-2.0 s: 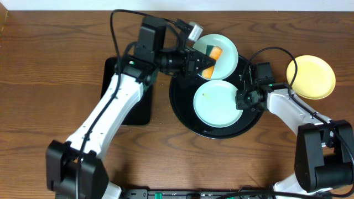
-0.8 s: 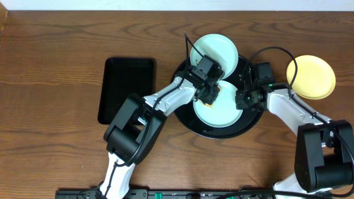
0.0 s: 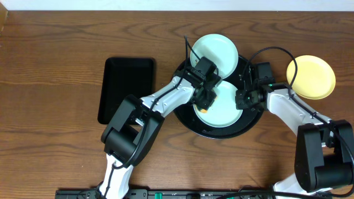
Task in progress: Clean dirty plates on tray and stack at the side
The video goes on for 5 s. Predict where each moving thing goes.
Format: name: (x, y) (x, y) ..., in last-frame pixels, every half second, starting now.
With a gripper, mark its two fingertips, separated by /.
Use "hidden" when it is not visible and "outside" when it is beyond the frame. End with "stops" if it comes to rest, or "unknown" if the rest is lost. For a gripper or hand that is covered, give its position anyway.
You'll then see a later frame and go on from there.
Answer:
orange and green sponge: (206, 102) (183, 94) (159, 86) (131, 89) (121, 97) (123, 101) (123, 103) (123, 103) (125, 103) (122, 90) (134, 83)
mint plate with faint yellow smear: (218, 103) (218, 103) (217, 103) (219, 103) (223, 101) hidden (216, 93) (210, 104) (208, 109) stops
robot's left gripper: (208, 101)/(209, 102) (219, 100)/(220, 100) (174, 72)/(175, 73) (125, 87)/(127, 87) (117, 93)/(124, 92) (114, 93)/(127, 92) (109, 96)/(129, 94) (114, 103)/(132, 101) (125, 103)/(126, 103) (119, 83)/(120, 83) (123, 88)/(125, 88)
robot's right gripper: (241, 101)/(241, 101) (241, 101)/(241, 101) (238, 101)/(243, 101) (241, 102)/(241, 102) (249, 87)/(249, 87) (229, 68)/(229, 68) (233, 75)/(233, 75) (232, 95)/(232, 95) (231, 100)/(231, 100) stops

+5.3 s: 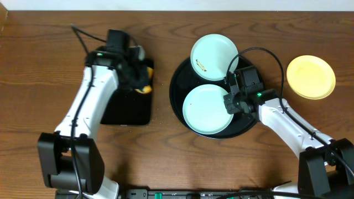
orange and green sponge: (144, 80) (209, 97) (200, 102) (191, 106) (190, 104) (181, 102) (149, 95) (129, 92) stops
mint plate with faint yellow smear: (208, 109) (208, 109) (208, 109) (208, 109) (208, 109) (208, 109) (209, 110) (213, 105) (224, 92) (224, 86) (208, 90)
robot's left gripper: (141, 81)/(142, 81) (209, 98)/(210, 98) (205, 107)/(206, 107) (193, 108)/(194, 108) (189, 116)/(190, 116) (178, 98)/(180, 98) (126, 89)/(127, 89) (117, 94)/(136, 90) stops
robot's right gripper: (231, 100)/(231, 100) (231, 100)/(231, 100) (231, 100)/(231, 100) (231, 100)/(231, 100) (231, 100)/(231, 100) (231, 100)/(231, 100) (228, 101)/(234, 100) (231, 106)/(235, 106) (246, 85)/(246, 85) (237, 73)/(237, 73) (227, 72)/(227, 72)

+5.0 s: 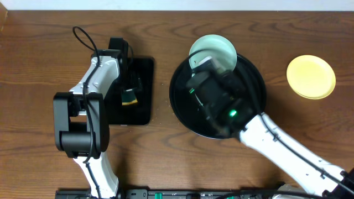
mint plate with faint yellow smear: (208, 90) (303, 60) (306, 66) (309, 72) (311, 76) stops
mint plate with brown streak: (213, 58) (213, 58) (213, 58) (213, 58) (213, 57) (212, 56) (213, 64) (213, 71) stops
robot's right gripper: (227, 72)/(227, 72) (341, 61)/(341, 61) (330, 69)/(343, 75) (238, 45)/(252, 39) (228, 45)/(238, 40) (234, 44)/(234, 44) (236, 56)/(238, 56) (236, 74)/(239, 74) (233, 82)/(241, 82) (231, 82)/(243, 82) (226, 82)/(249, 83)

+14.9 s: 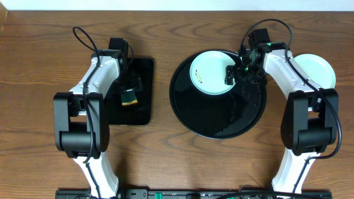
robot's left gripper: (115, 94)/(137, 90) (115, 94)/(137, 90) (115, 94)/(137, 90) (115, 94)/(137, 90) (115, 94)/(137, 90) (115, 94)/(137, 90) (115, 94)/(137, 90) (115, 94)/(137, 90) (115, 94)/(137, 90) (122, 98)/(143, 93) (122, 98)/(143, 92)
robot's right gripper: (226, 82)/(249, 83) (226, 82)/(249, 83) (226, 82)/(249, 83) (226, 82)/(249, 83) (226, 82)/(249, 83) (226, 82)/(249, 83) (226, 82)/(249, 83) (226, 82)/(249, 83) (226, 81)/(249, 82) (225, 69)/(243, 71) (222, 68)/(236, 67)

